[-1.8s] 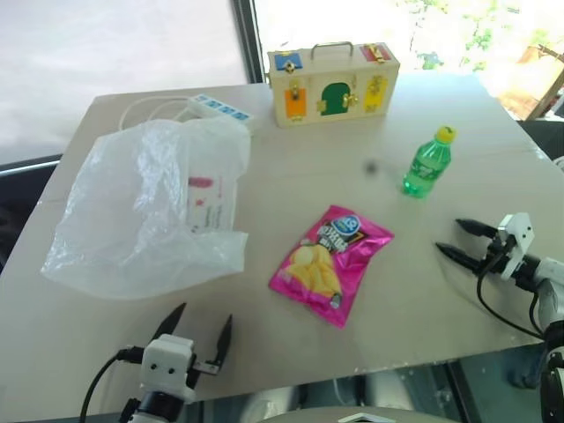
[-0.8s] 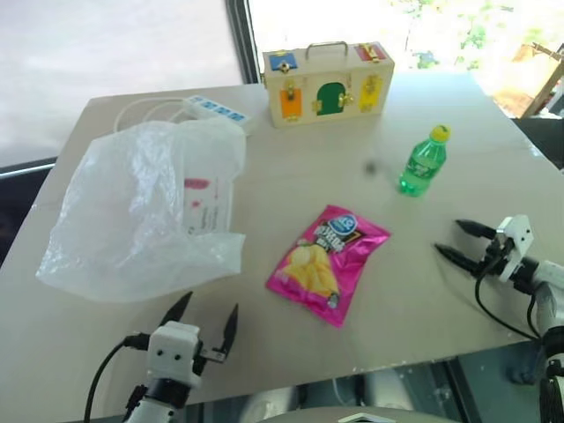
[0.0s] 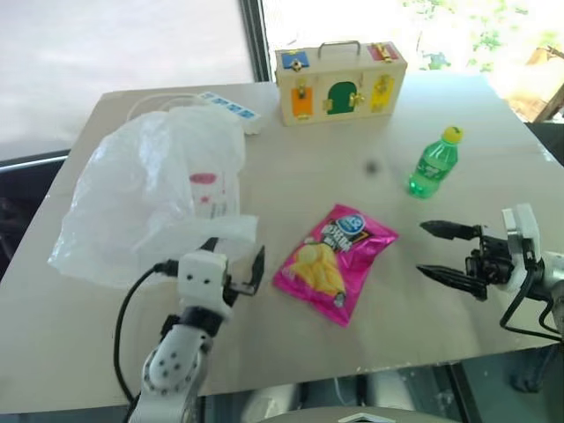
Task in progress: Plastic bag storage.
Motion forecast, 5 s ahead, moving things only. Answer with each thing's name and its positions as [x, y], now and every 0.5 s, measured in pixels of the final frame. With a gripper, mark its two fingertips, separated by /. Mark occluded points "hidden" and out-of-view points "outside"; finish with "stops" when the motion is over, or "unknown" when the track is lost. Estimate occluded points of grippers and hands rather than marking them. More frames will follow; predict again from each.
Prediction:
white plastic bag: [155, 199] [153, 201] [154, 202] [148, 199] [142, 203] [136, 206] [137, 206] [139, 204] [140, 200] [141, 196] [143, 192]
green soda bottle: [434, 164] [431, 163] [431, 163] [432, 163] [424, 161] [416, 159] [417, 159] [421, 159] stops
left gripper: [220, 234]/[264, 245] [220, 237]/[266, 247] [231, 245]/[253, 247] [199, 224]/[207, 225] [189, 190]/[216, 198] [178, 155]/[225, 171] [175, 180]/[226, 198] [185, 182]/[230, 203] [186, 173]/[219, 191] [180, 157]/[200, 167] [175, 141]/[181, 144]
right gripper: [420, 225]/[416, 266] [419, 217]/[410, 256] [413, 215]/[405, 253] [412, 215]/[404, 253] [410, 214]/[400, 252] [407, 214]/[396, 250] [403, 211]/[392, 246] stops

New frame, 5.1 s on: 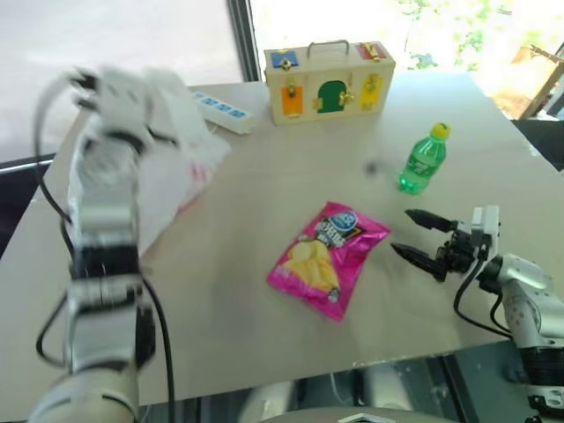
white plastic bag: [148, 159] [216, 140] [284, 122] [290, 138] [293, 146] stops
pink bag of chips: [327, 259] [322, 258] [317, 256] [320, 257] [321, 257] [320, 257] [320, 257] [321, 257] [305, 261] [327, 260] [358, 254]
green soda bottle: [424, 160] [416, 157] [409, 153] stops
left gripper: [143, 88]/[148, 91] [203, 116]/[205, 128] [263, 144]/[263, 166] [251, 154]/[274, 189] [266, 164]/[293, 203] [289, 179]/[311, 215] [300, 190]/[307, 199] [273, 165]/[276, 169] [265, 188]/[268, 191] [288, 193]/[290, 196] [311, 190]/[315, 198]
right gripper: [405, 211]/[390, 244] [408, 203]/[392, 234] [412, 196]/[393, 225] [397, 204]/[379, 220] [388, 213]/[372, 218] [388, 211]/[372, 219] [402, 202]/[387, 229] [377, 225]/[367, 237] [336, 240]/[332, 244] [358, 240]/[356, 243] [394, 238]/[392, 241]

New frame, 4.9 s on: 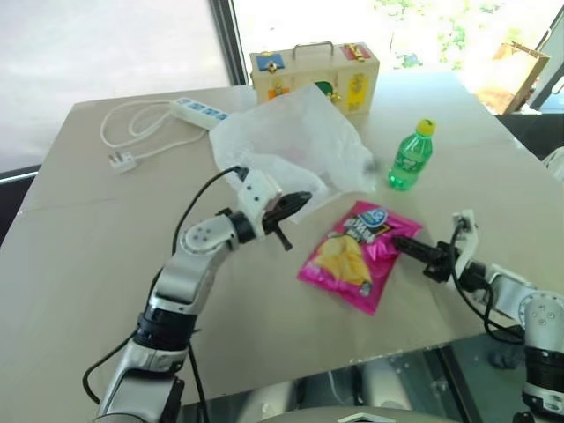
pink bag of chips: [357, 255] [362, 253] [363, 250] [352, 252] [326, 242] [322, 219] [330, 217] [327, 221] [323, 220] stops
green soda bottle: [411, 157] [412, 157] [411, 157] [409, 156] [412, 158] [412, 158] [409, 157] [406, 155] [403, 153] stops
left gripper: [309, 192]/[312, 196] [317, 183]/[330, 209] [320, 180]/[329, 198] [304, 167]/[309, 171] [280, 182]/[286, 183] [264, 216]/[269, 218] [261, 197]/[275, 212] [287, 164]/[288, 202] [294, 179]/[281, 224] [304, 196]/[294, 242] [316, 180]/[318, 226]
right gripper: [393, 238]/[391, 241] [397, 238]/[395, 241] [397, 236]/[395, 239] [385, 232]/[383, 235] [358, 217]/[356, 221] [352, 196]/[350, 199] [359, 193]/[358, 197] [358, 197]/[356, 201] [353, 198]/[352, 202] stops

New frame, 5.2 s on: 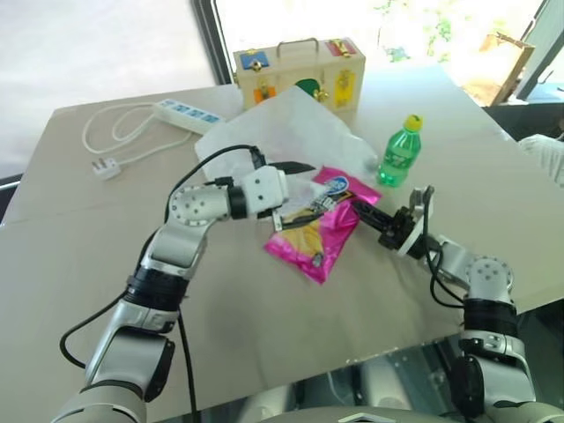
white plastic bag: [284, 150] [287, 148] [285, 148] [283, 148] [287, 149] [289, 148] [287, 148] [283, 151] [275, 155] [267, 159] [282, 134]
pink bag of chips: [322, 222] [321, 218] [317, 217] [314, 217] [316, 214] [312, 219] [309, 217] [311, 213] [313, 207] [318, 194] [335, 139]
left gripper: [316, 168]/[325, 213] [306, 170]/[318, 211] [293, 187]/[301, 213] [280, 203]/[284, 214] [280, 192]/[287, 204] [310, 167]/[321, 206] [328, 156]/[336, 189] [314, 172]/[319, 192] [288, 200]/[292, 212] [264, 229]/[268, 236] [270, 246]/[271, 250]
right gripper: [352, 201]/[351, 204] [351, 198]/[349, 202] [346, 197]/[345, 201] [342, 196]/[340, 200] [345, 192]/[343, 196] [341, 197]/[339, 200] [339, 198]/[337, 202] [340, 195]/[338, 198] [340, 188]/[339, 192] [346, 175]/[345, 179] [372, 115]/[369, 118]

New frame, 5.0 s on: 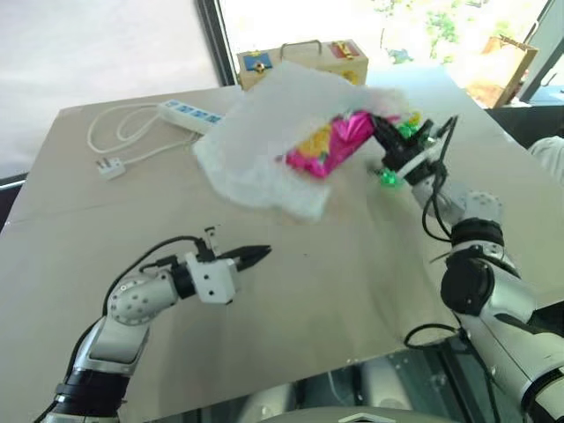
white plastic bag: [282, 134] [267, 146] [263, 153] [263, 156] [262, 153] [262, 155] [252, 153] [241, 159] [241, 155] [231, 174] [221, 180]
pink bag of chips: [335, 139] [321, 148] [315, 159] [314, 169] [313, 174] [312, 174] [303, 171] [291, 165] [308, 147] [252, 224] [251, 237]
green soda bottle: [401, 152] [377, 159] [361, 168] [352, 171] [349, 172] [348, 172] [345, 172] [340, 174] stops
left gripper: [270, 246]/[271, 250] [261, 200]/[264, 204] [264, 178]/[270, 188] [272, 162]/[282, 181] [266, 152]/[279, 181] [275, 162]/[287, 190] [250, 130]/[271, 172] [246, 162]/[250, 165] [248, 158]/[253, 160] [233, 138]/[237, 142] [234, 141]/[237, 145]
right gripper: [372, 115]/[369, 118] [349, 117]/[346, 121] [341, 130]/[338, 134] [337, 143]/[335, 146] [333, 148]/[330, 152] [332, 148]/[330, 152] [323, 145]/[321, 149] [313, 129]/[310, 132] [343, 115]/[339, 117] [275, 196]/[273, 199] [277, 201]/[275, 204]

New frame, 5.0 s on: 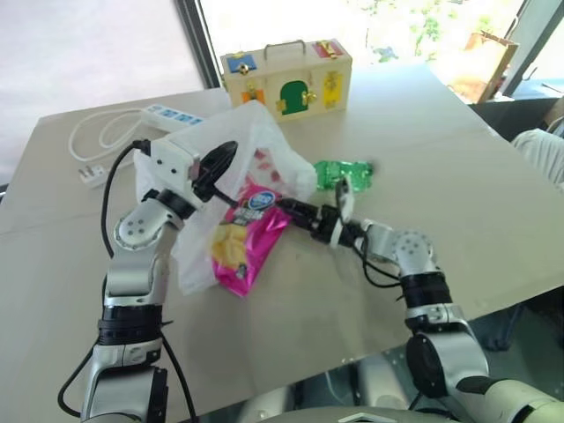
white plastic bag: [221, 180] [222, 183] [233, 183] [225, 182] [240, 171] [241, 171] [246, 166] [245, 165] [245, 163] [248, 159] [259, 159]
pink bag of chips: [251, 237] [251, 237] [249, 231] [248, 204] [277, 161] [285, 159] [280, 161] [277, 161] [274, 162] [268, 160] [268, 145]
left gripper: [234, 141]/[237, 145] [234, 148]/[239, 152] [227, 151]/[231, 153] [216, 173]/[219, 176] [230, 212]/[233, 216] [230, 223]/[243, 228] [208, 214]/[258, 219] [213, 221]/[260, 223] [220, 215]/[230, 215] [222, 196]/[228, 196] [235, 182]/[240, 183]
right gripper: [277, 201]/[275, 204] [248, 223]/[247, 226] [255, 225]/[254, 228] [256, 197]/[256, 200] [287, 156]/[285, 160] [295, 156]/[293, 160] [289, 158]/[287, 162] [286, 160]/[284, 164] [285, 160]/[283, 164] [281, 155]/[280, 158] [286, 138]/[285, 142]

